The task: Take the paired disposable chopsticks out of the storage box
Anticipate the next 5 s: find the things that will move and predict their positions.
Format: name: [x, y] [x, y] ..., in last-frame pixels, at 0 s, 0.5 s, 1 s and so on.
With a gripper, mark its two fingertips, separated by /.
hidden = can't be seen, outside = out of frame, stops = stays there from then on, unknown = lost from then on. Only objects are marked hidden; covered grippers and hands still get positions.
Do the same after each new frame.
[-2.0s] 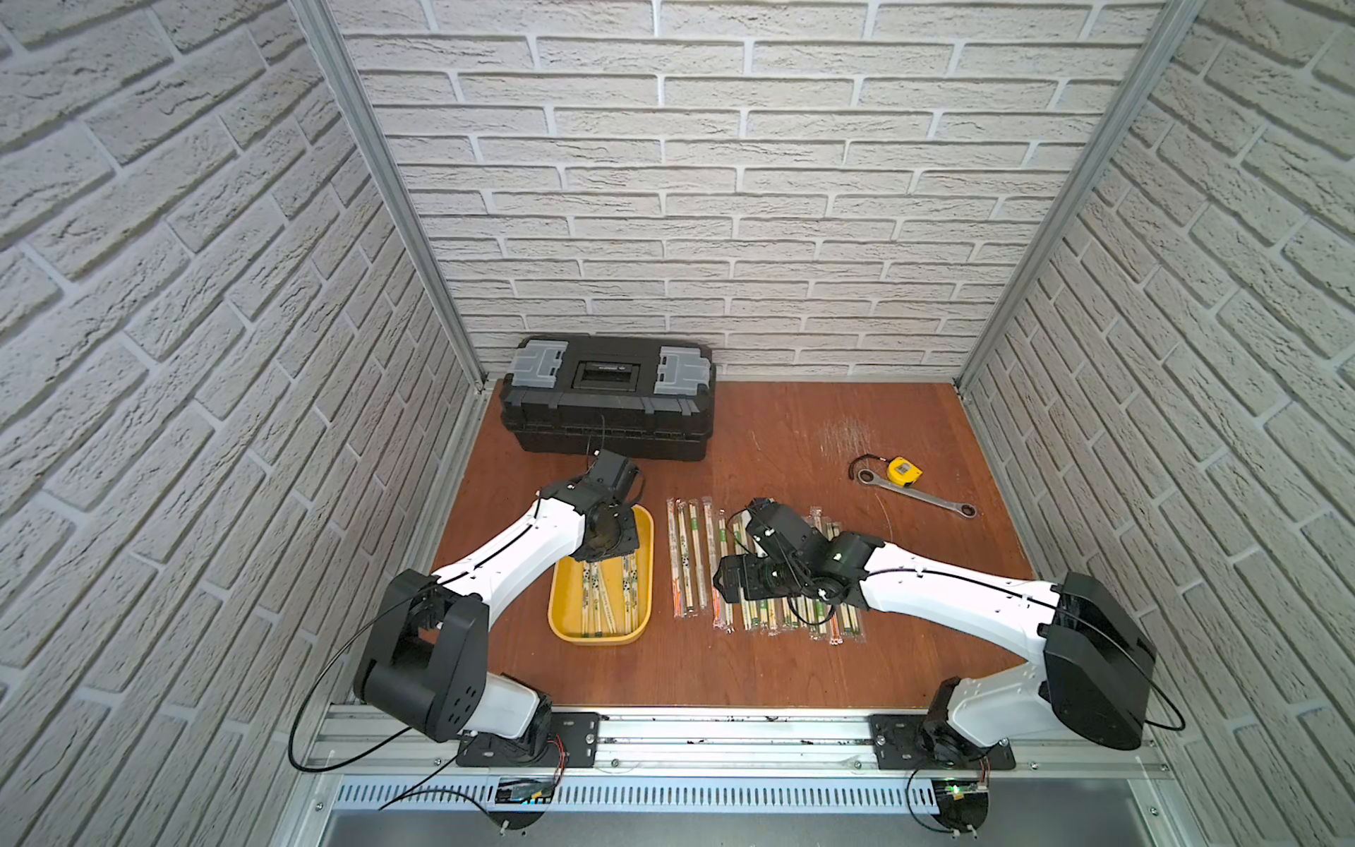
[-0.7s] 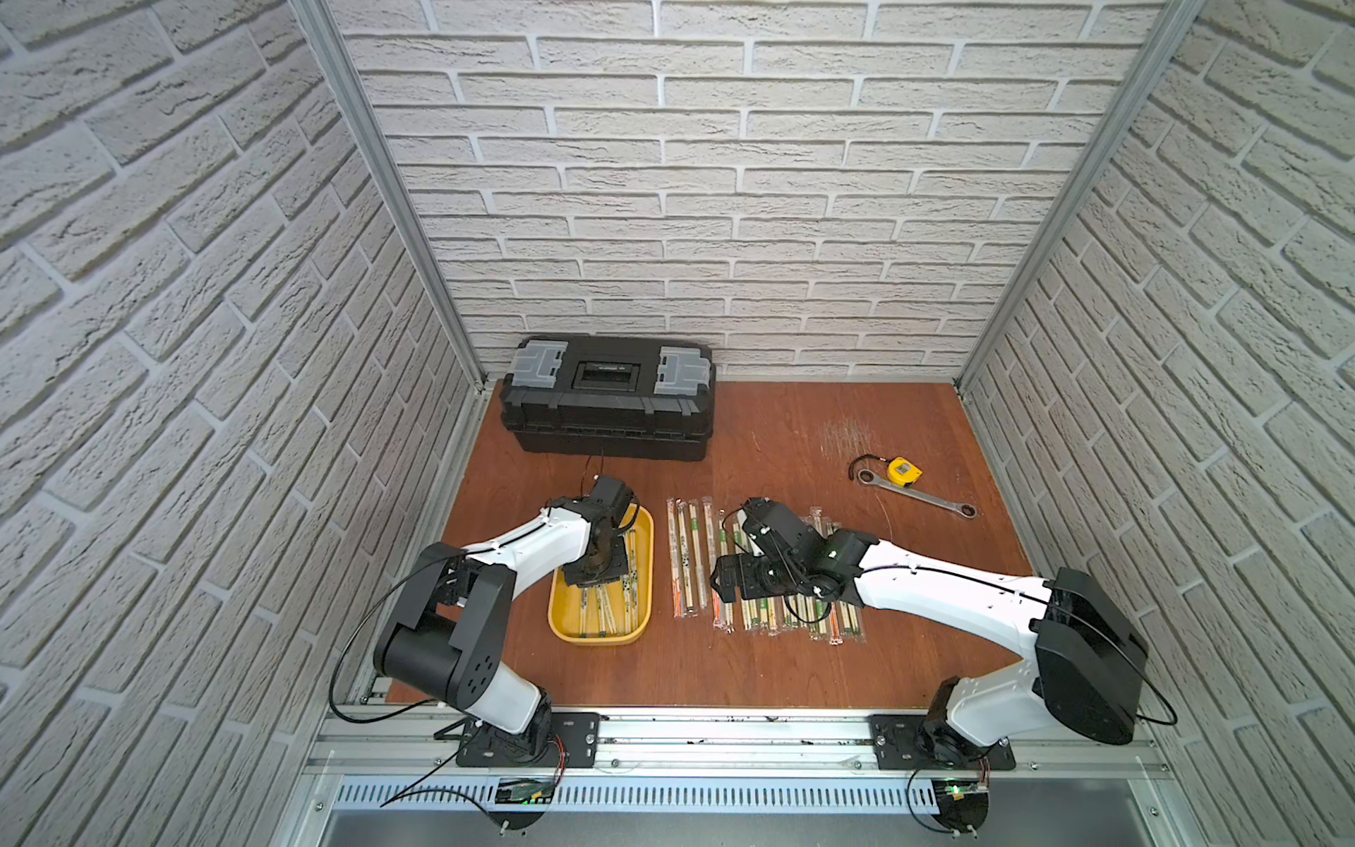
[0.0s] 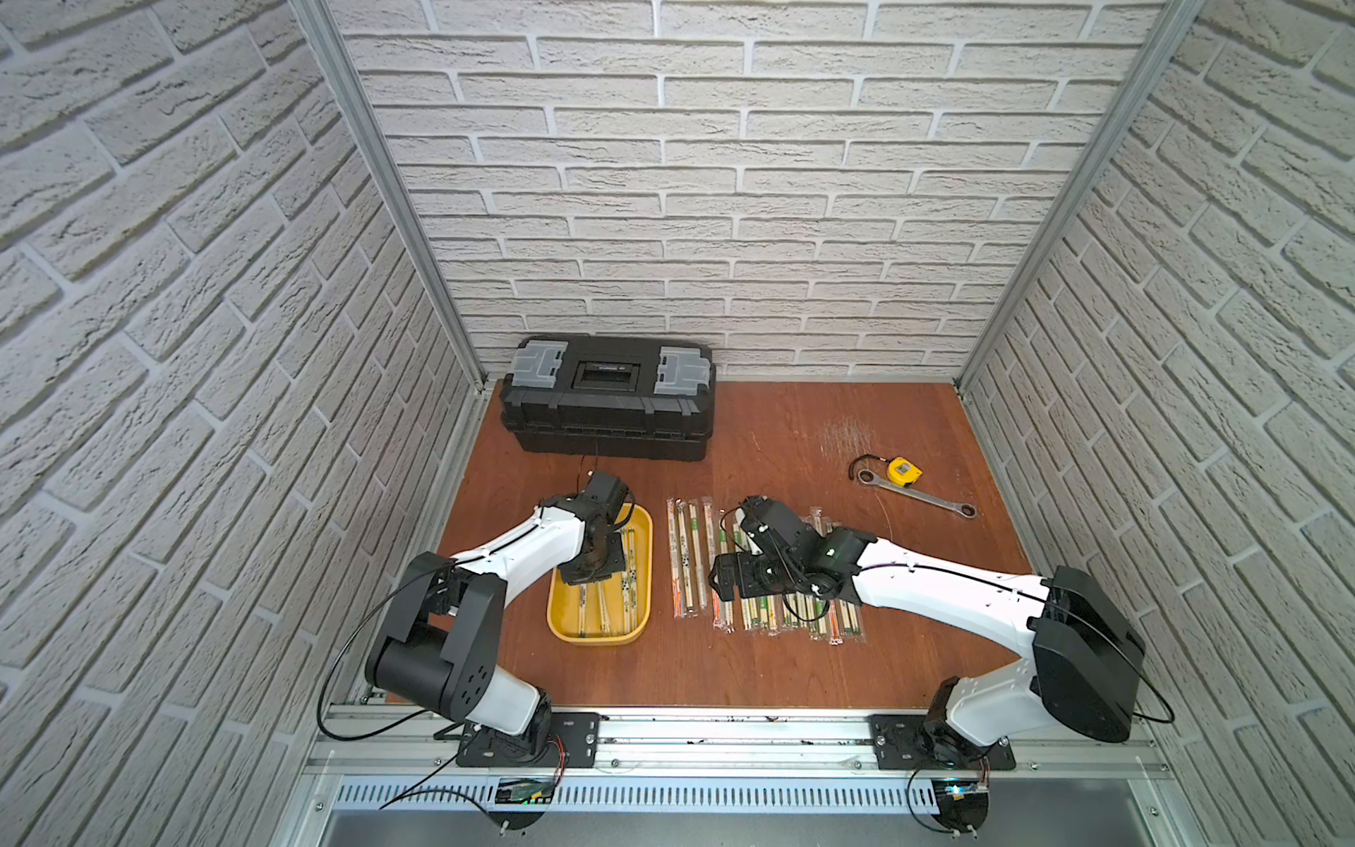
wrapped chopstick pair: [599, 589] [596, 587] [593, 587] [594, 587] [596, 586] [598, 584] [593, 582] [619, 575] [646, 567] [668, 560] [668, 560]
robot's left gripper: [596, 573]/[600, 572] [590, 563]/[605, 560] [592, 564]/[602, 562] [589, 568]/[600, 566] [593, 565]/[601, 564] [595, 565]/[598, 564] [590, 563]/[592, 563] [585, 538]/[586, 538] [630, 511]/[632, 511] [665, 533]/[667, 533] [662, 540]/[663, 539]

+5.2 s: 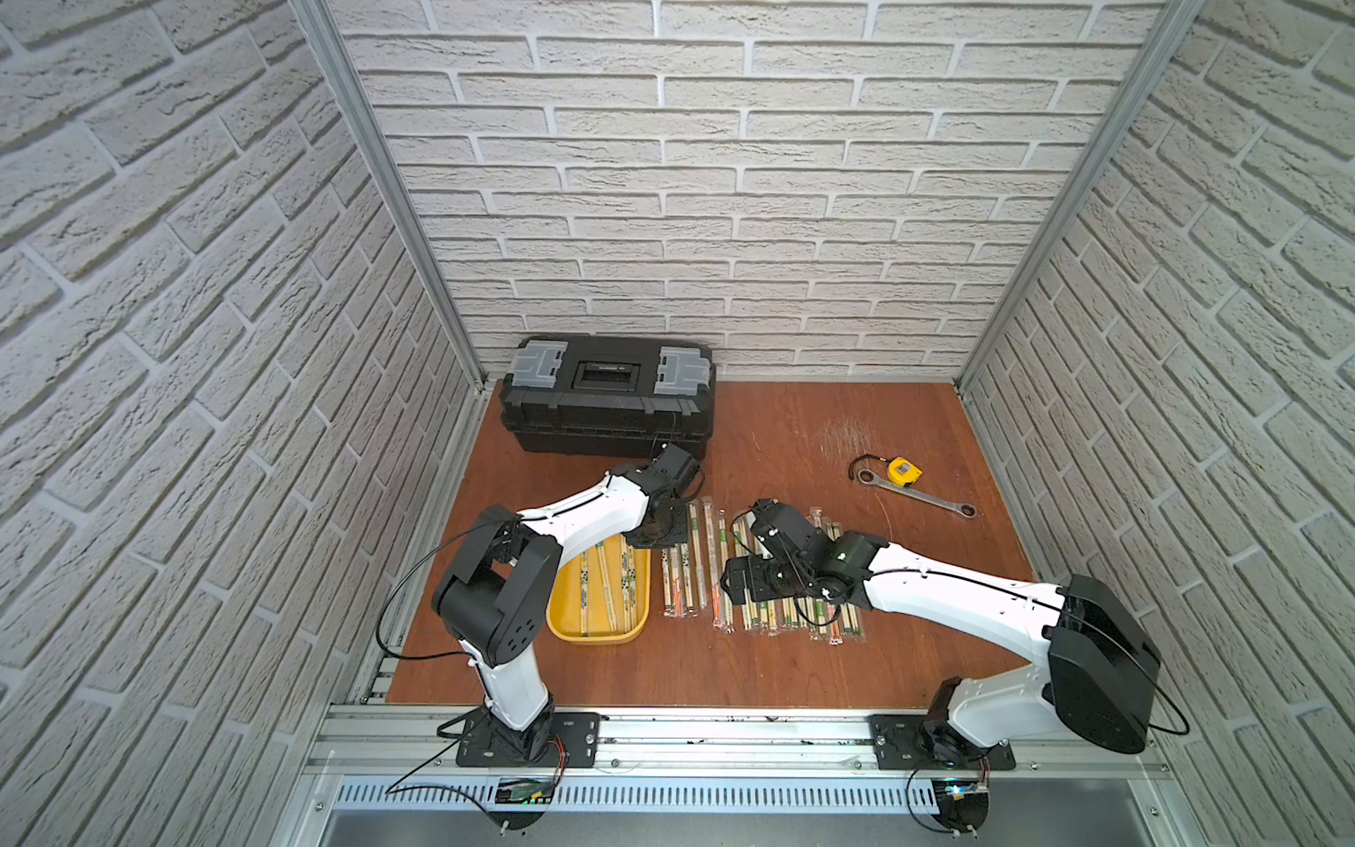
wrapped chopstick pair: [584, 582] [582, 582] [582, 582] [582, 582] [582, 584] [585, 583] [591, 581] [607, 576] [631, 570] [654, 563] [649, 559]
robot's left gripper: [661, 539]/[667, 539] [649, 522]/[665, 520] [578, 559]/[599, 553] [584, 566]/[604, 559] [586, 573]/[605, 567] [597, 571]/[601, 569] [593, 568]/[597, 567] [590, 546]/[593, 545] [653, 531]/[656, 531] [650, 548]/[653, 548] [650, 549]/[653, 549]
robot's right gripper: [723, 583]/[771, 576] [720, 583]/[769, 576] [690, 579]/[740, 570] [659, 587]/[707, 575] [645, 589]/[692, 576] [664, 595]/[713, 581] [667, 594]/[715, 580] [672, 589]/[721, 576] [717, 580]/[767, 574] [729, 583]/[779, 579] [729, 583]/[779, 579]

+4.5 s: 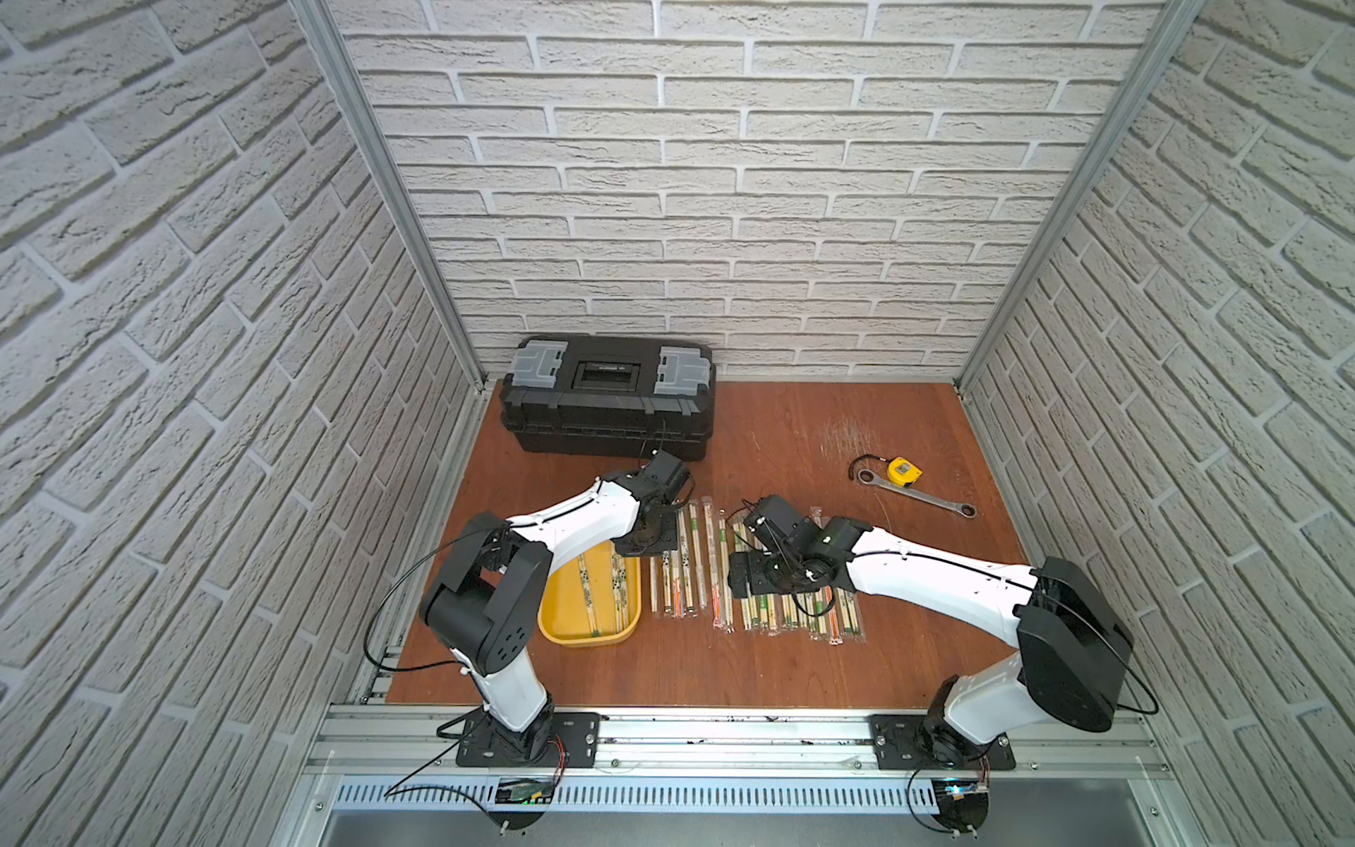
robot's left gripper: [650, 548]/[653, 548] [650, 549]/[653, 549] [647, 545]/[666, 544] [624, 534]/[646, 530] [632, 533]/[654, 530] [631, 523]/[654, 521] [653, 499]/[676, 499] [654, 511]/[670, 510] stops

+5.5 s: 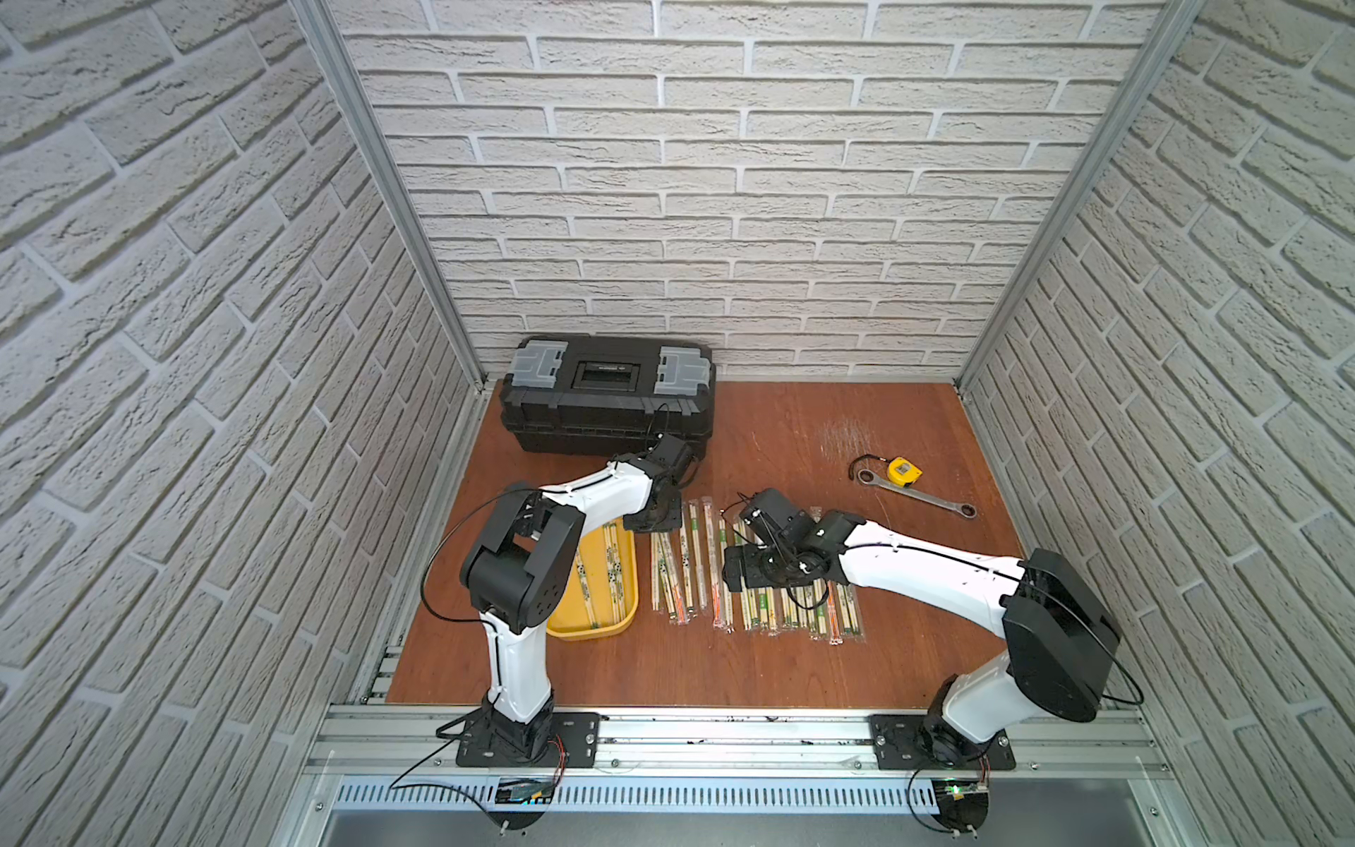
wrapped chopstick pair: [582, 576] [578, 576] [578, 576] [578, 576] [576, 576] [574, 579] [568, 577] [575, 554] [611, 539] [634, 545] [638, 552]
wrapped chopstick pair: [612, 574] [606, 574] [606, 574] [606, 574] [606, 574] [599, 577] [588, 578] stops
robot's left gripper: [649, 524]/[662, 523] [640, 502]/[667, 498] [573, 551]/[599, 543] [556, 580]/[579, 570] [562, 578]/[578, 569] [567, 572]/[571, 570] [552, 563]/[554, 561] [541, 531]/[544, 529] [622, 508]/[624, 508] [630, 533]/[633, 533] [640, 540]/[643, 540]
robot's right gripper: [725, 576]/[774, 572] [724, 576]/[774, 573] [688, 569]/[735, 564] [659, 565]/[706, 558] [642, 577]/[688, 568] [625, 592]/[671, 581] [613, 596]/[659, 585] [630, 595]/[676, 585] [683, 562]/[730, 558] [703, 577]/[751, 574] [703, 576]/[750, 574]

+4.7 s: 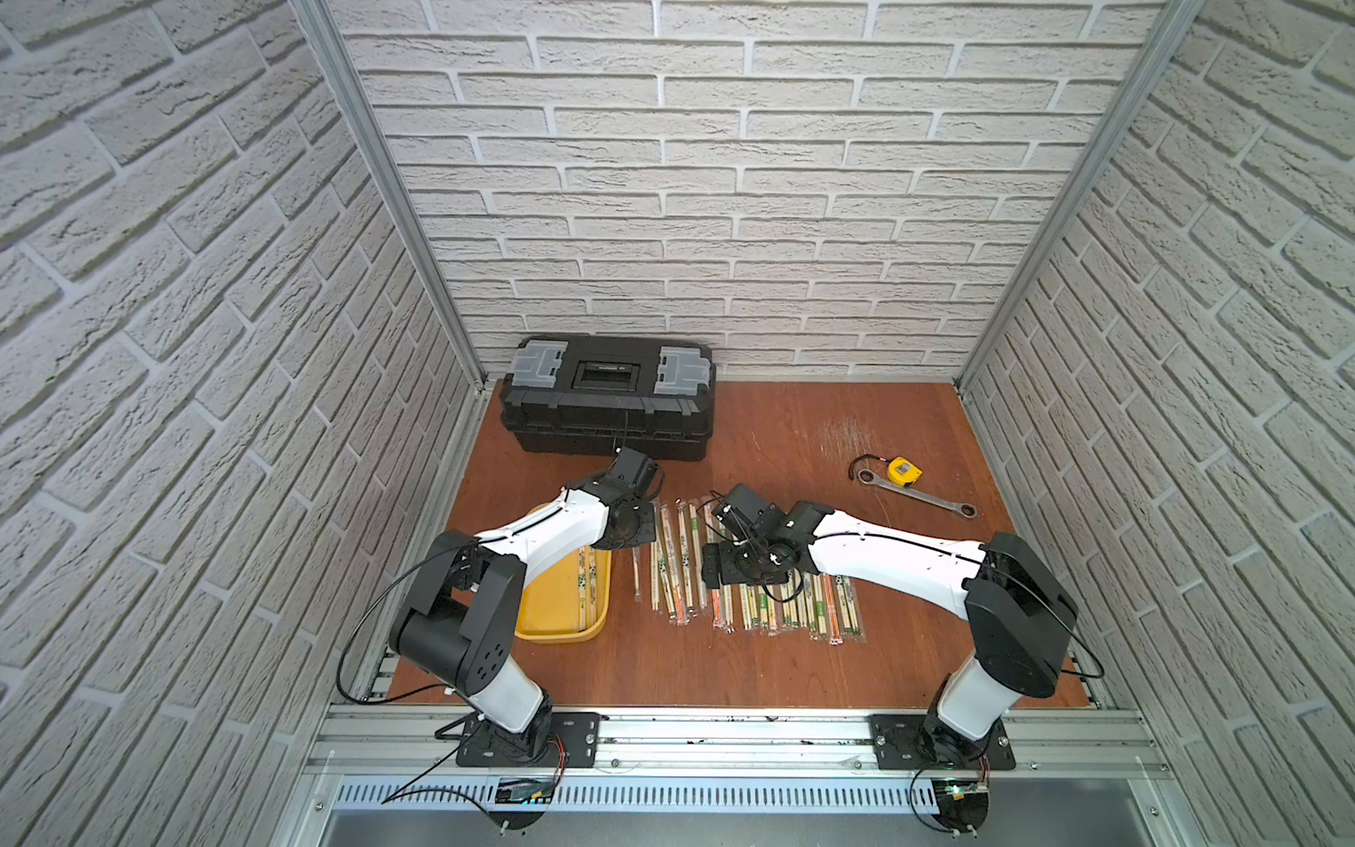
wrapped chopstick pair: [582, 578] [582, 578] [582, 578] [582, 578] [582, 578] [580, 579] [578, 579] [569, 565] [590, 550] [628, 543] [618, 552]
robot's left gripper: [634, 535]/[637, 535] [632, 541]/[651, 539] [605, 512]/[632, 507] [558, 556]/[580, 547] [562, 574]/[581, 565] [570, 580]/[587, 573] [575, 577]/[578, 576] [555, 549]/[558, 548] [572, 521]/[575, 520] [632, 524]/[634, 524] [617, 538]/[620, 538]

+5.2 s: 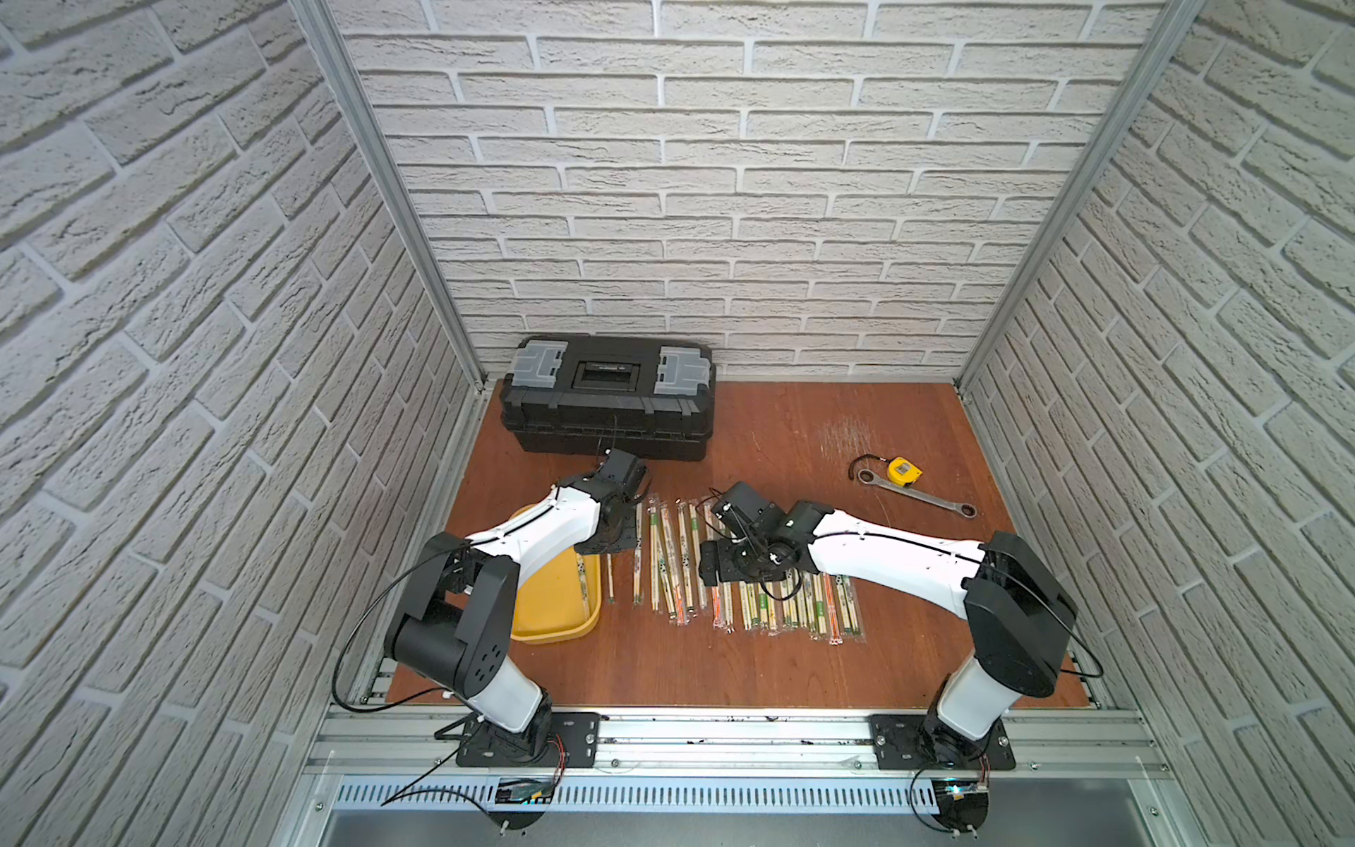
wrapped chopstick pair: [582, 574] [580, 574] [580, 574] [580, 574] [580, 574] [580, 574] [579, 574] [576, 573] [572, 572] [561, 552] [572, 540]
robot's left gripper: [608, 543]/[611, 542] [617, 543]/[620, 543] [621, 547]/[632, 547] [616, 524]/[639, 523] [547, 528]/[572, 517] [548, 571]/[572, 558] [561, 573]/[584, 560] [571, 567]/[577, 564] [565, 561]/[568, 560] [546, 524]/[549, 522] [555, 513]/[558, 511]
robot's right gripper: [700, 573]/[748, 570] [700, 573]/[747, 570] [700, 573]/[748, 571] [700, 574]/[748, 571] [702, 574]/[749, 571] [700, 574]/[747, 570] [670, 571]/[716, 565] [641, 564]/[686, 557] [626, 571]/[672, 562] [595, 582]/[640, 571] [606, 585]/[653, 575]

